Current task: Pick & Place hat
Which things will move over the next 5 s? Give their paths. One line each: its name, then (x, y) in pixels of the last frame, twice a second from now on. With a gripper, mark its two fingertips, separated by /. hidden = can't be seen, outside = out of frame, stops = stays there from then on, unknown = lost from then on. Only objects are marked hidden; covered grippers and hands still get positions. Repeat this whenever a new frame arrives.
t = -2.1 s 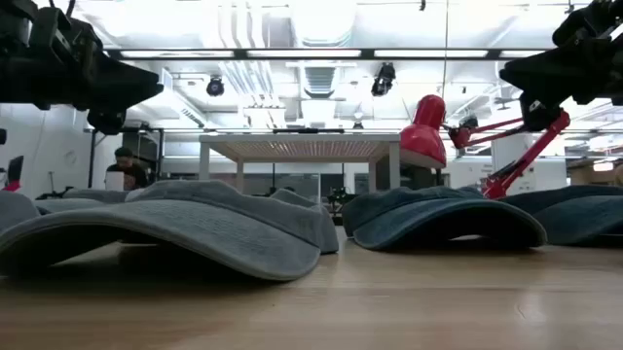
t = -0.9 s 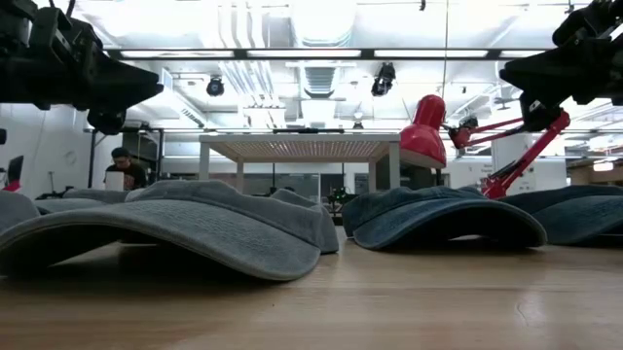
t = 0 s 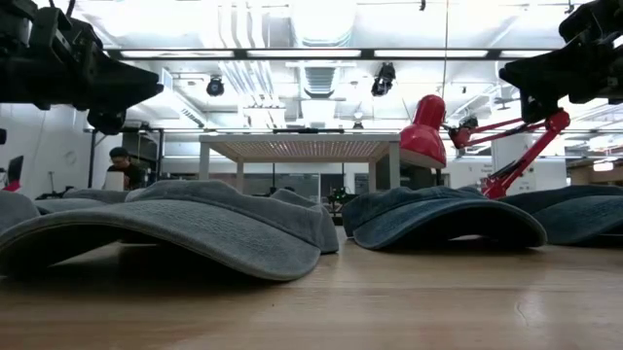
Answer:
robot's right gripper: (506, 69)/(503, 72) (501, 44)/(498, 48) (493, 56)/(492, 60) (553, 122)/(555, 124) (565, 135)/(571, 137) (560, 141)/(590, 147) (568, 163)/(597, 161) (579, 177)/(614, 169) (594, 206)/outside outside outside

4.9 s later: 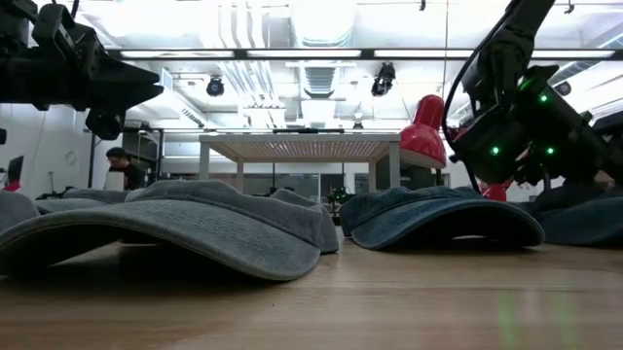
blue denim visor: (568, 217) (555, 219) (561, 219) (549, 169) (525, 67) (443, 19) (354, 31) (340, 68) (343, 99) (345, 111) (347, 114)
blue denim visor: (439, 218) (414, 218) stops
robot's right gripper: outside (546, 237)/(575, 226) (583, 236)/(590, 232) (584, 207)/(584, 207) (544, 112)/(544, 112) (413, 5)/(413, 5) (363, 43)/(364, 43) (370, 82)/(371, 83) (373, 98)/(373, 99) (378, 112)/(378, 112) (378, 113)/(379, 113)

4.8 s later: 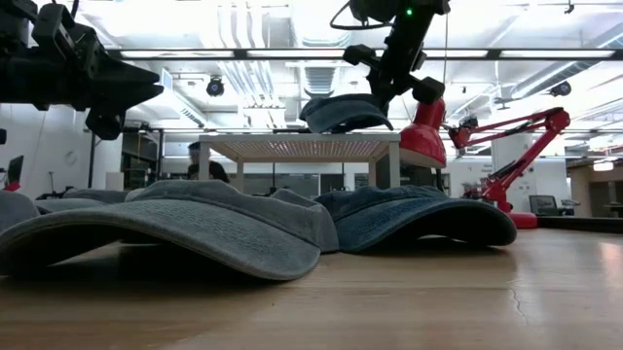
robot's right gripper: (377, 112)/(378, 112) (378, 114)/(379, 115) (380, 116)/(381, 116) (379, 123)/(382, 124) (376, 122)/(380, 124) (383, 127)/(387, 128) (383, 127)/(387, 129) (375, 123)/(391, 130) (364, 77)/(380, 88) (428, 33)/(448, 48) outside

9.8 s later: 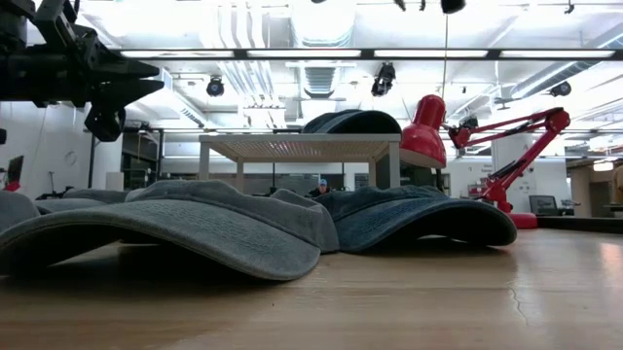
blue denim visor: (360, 1) (355, 34) (349, 67) (344, 100) (350, 106) (352, 111) stops
robot's right gripper: outside (354, 19)/(354, 19) (367, 63)/(367, 63) (367, 89)/(367, 89) (374, 95)/(374, 95) (373, 94)/(378, 97) (372, 85)/(383, 93) (382, 62)/(391, 69) (383, 36)/(389, 43) (410, 42)/(418, 51) (427, 71)/(443, 84)

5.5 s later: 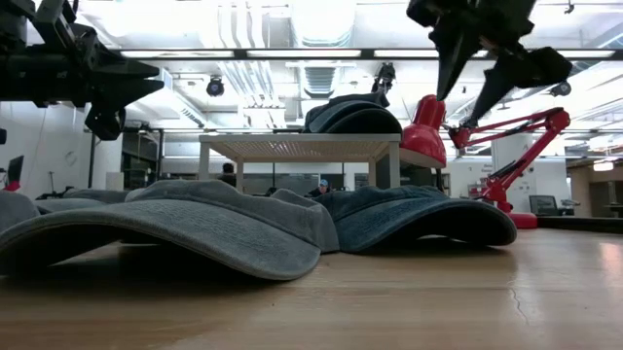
blue denim visor: (414, 218) (414, 218) (414, 218) (414, 218) (414, 218) (408, 218) (395, 219) (393, 182) (406, 87) hidden hidden
gray denim visor: (170, 227) (170, 227) (170, 227) (170, 227) (170, 227) (165, 227) (153, 228) (146, 228) stops
gray denim visor: (54, 212) (54, 212) (54, 212) (54, 212) (54, 212) (50, 212) (41, 212) (35, 212) stops
robot's right gripper: (441, 99)/(472, 117) (441, 113)/(478, 133) (432, 131)/(469, 153) (421, 143)/(455, 166) (405, 132)/(435, 157) (407, 153)/(439, 176) (402, 228)/(439, 241) (420, 222)/(428, 223) (405, 117)/(406, 117) outside outside

